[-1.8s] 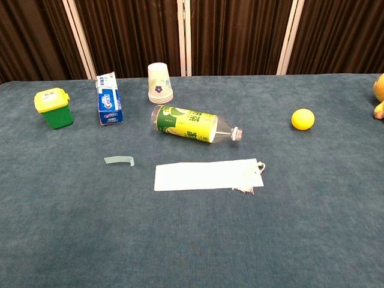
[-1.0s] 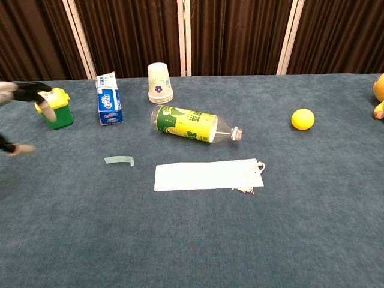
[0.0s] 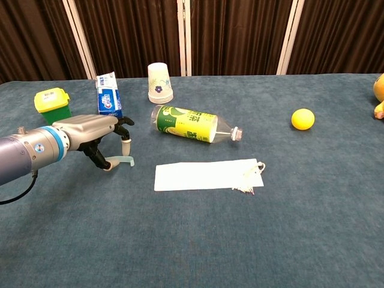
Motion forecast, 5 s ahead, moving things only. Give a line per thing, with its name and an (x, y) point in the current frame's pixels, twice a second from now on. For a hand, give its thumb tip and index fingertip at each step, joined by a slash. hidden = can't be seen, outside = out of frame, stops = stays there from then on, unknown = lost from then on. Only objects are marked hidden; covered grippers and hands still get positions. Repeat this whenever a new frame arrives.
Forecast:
light blue sticky note strip: (119, 160) (119, 160) (138, 145) (166, 140) (194, 150) (203, 169) stops
left robot hand: (118, 161)/(126, 155) (119, 158)/(123, 160) (138, 143)/(143, 145) (166, 138)/(171, 140) (195, 149)/(199, 151) (199, 168)/(241, 127) (179, 129)/(218, 68) (44, 97)/(69, 19) outside outside outside
right robot hand: outside outside outside outside outside outside outside outside (314, 128)/(273, 119) (243, 151)/(213, 153) (219, 163)/(199, 171)

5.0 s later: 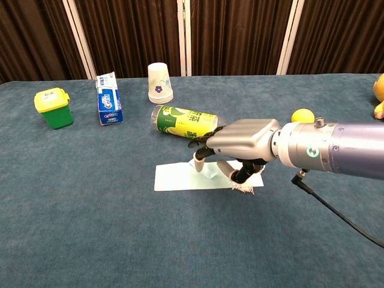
light blue sticky note strip: (203, 169) (203, 168) (207, 167) (213, 168) (216, 170) (213, 174) (210, 176) (209, 176) (210, 175) (211, 176) (213, 181)
right robot hand: (219, 163)/(199, 171) (225, 165)/(206, 173) (232, 169)/(215, 176) (237, 171)/(222, 180) (239, 172)/(225, 180) (235, 177)/(222, 185) (228, 178)/(215, 187) (226, 177)/(213, 186) (228, 175)/(215, 185) (234, 164)/(218, 170) (254, 121)/(220, 113)

